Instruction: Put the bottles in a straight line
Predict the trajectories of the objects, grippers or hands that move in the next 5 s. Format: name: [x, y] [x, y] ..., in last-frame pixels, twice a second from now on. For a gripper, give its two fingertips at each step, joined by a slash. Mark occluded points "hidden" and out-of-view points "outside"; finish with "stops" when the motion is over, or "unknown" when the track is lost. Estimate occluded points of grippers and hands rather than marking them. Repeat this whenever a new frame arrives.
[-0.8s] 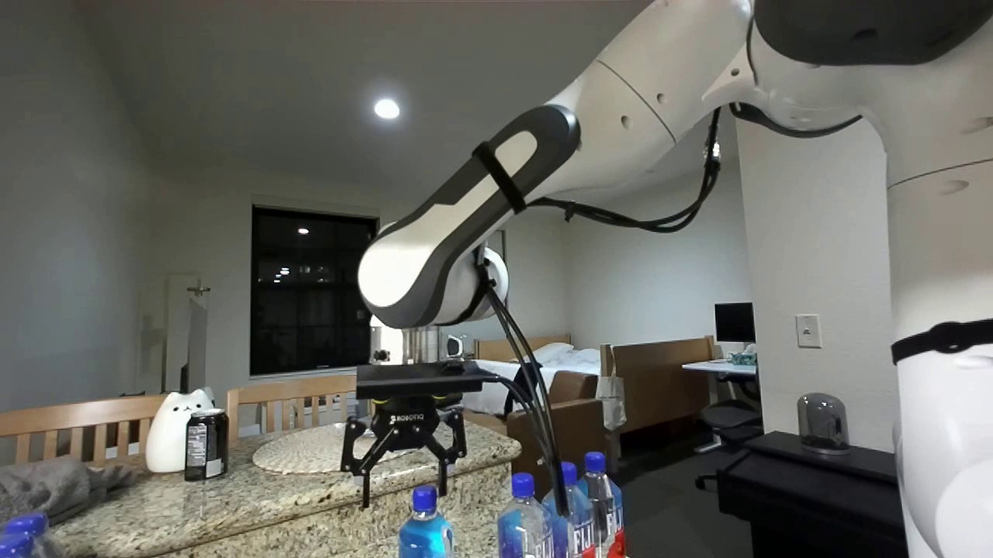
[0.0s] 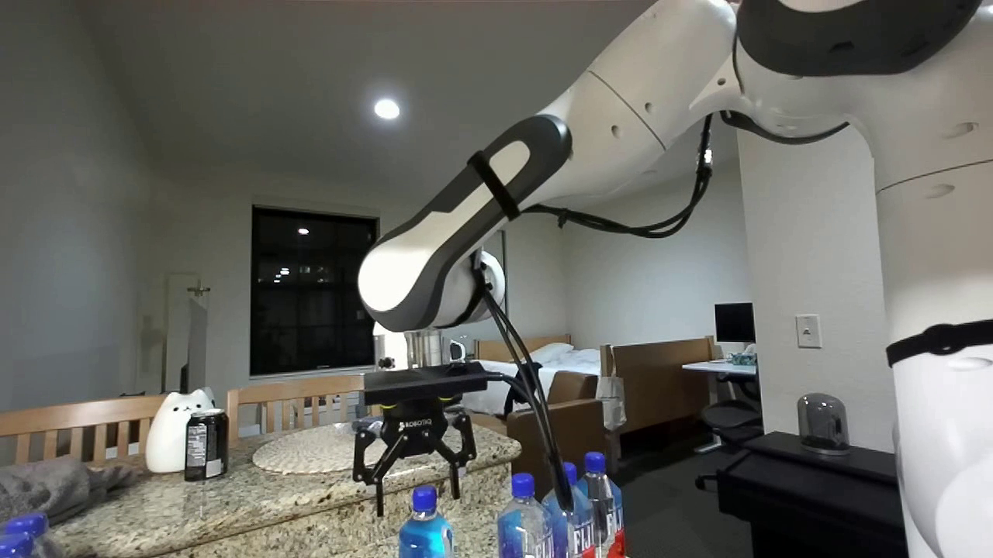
Fiji water bottle with blue cap: [425, 532] [425, 532] [425, 532] [425, 532] [429, 519] [440, 498] [447, 500] [456, 522] [454, 530] stops
gripper: [452, 497]/[384, 512] [448, 500]/[390, 519] [433, 506]/[404, 516] [430, 507]/[407, 516] [437, 487]/[414, 495] [451, 444]/[429, 449] [457, 443]/[436, 448] [465, 491]/[444, 498] [461, 511]/[440, 520] [460, 511]/[438, 522] [468, 513]/[447, 524]

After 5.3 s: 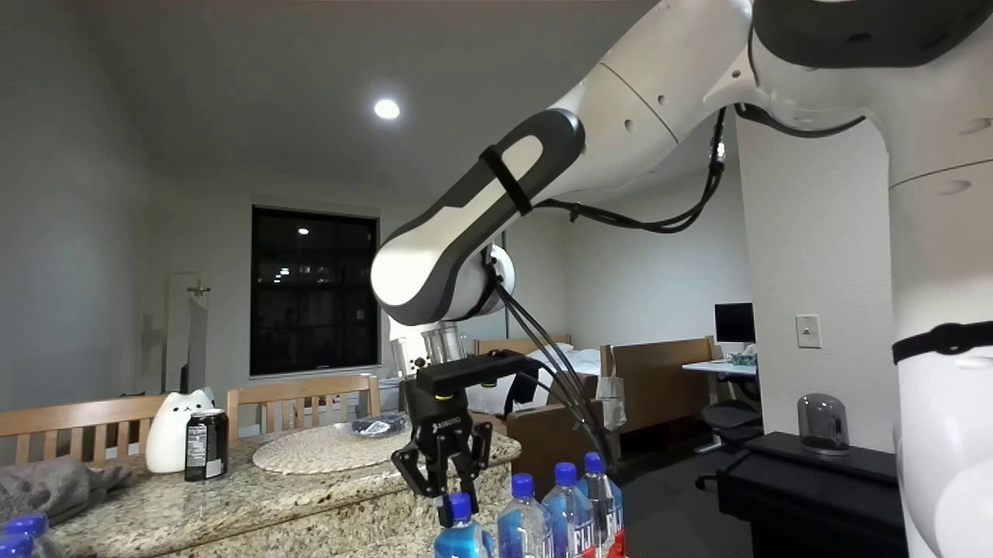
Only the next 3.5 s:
gripper: [471, 513]/[449, 524] [474, 510]/[453, 521] [476, 508]/[455, 519] [478, 507]/[457, 518] [479, 506]/[459, 517] [479, 506]/[459, 517] [490, 495]/[449, 517] [485, 474]/[430, 499]

